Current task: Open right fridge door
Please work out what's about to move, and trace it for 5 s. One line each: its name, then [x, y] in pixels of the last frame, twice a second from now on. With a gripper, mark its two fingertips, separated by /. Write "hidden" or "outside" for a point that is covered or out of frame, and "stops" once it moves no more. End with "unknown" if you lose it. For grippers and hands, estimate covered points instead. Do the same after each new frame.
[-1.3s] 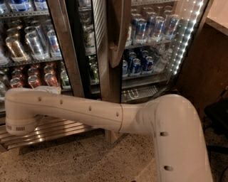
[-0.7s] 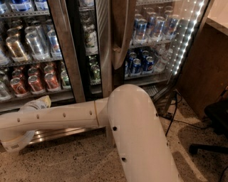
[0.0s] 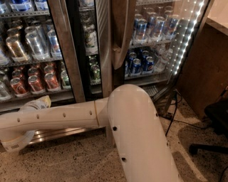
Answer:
glass fridge door with steel frame: [149, 50] [149, 50] [149, 50] [149, 50] [150, 50] [151, 50] [151, 50] [154, 52] [157, 53] [163, 55] [169, 58]
robot gripper: [48, 96]/[55, 112] [50, 96]/[57, 111] [54, 95]/[61, 108] [62, 95]/[64, 100] [64, 97]/[65, 100] [63, 100]/[63, 102] [58, 103]/[59, 106] [53, 119]/[54, 122] [47, 135]/[48, 138] [52, 139]/[52, 142] [57, 143]/[57, 145]

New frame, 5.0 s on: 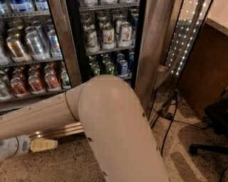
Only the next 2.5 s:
glass fridge door with steel frame: [169, 58] [183, 62] [196, 67] [202, 68] [208, 70] [212, 71]
robot gripper: [57, 143]/[57, 145] [64, 148]/[63, 151] [74, 159]/[73, 162] [77, 167]/[75, 170] [79, 175]/[78, 177] [81, 180]/[79, 181]

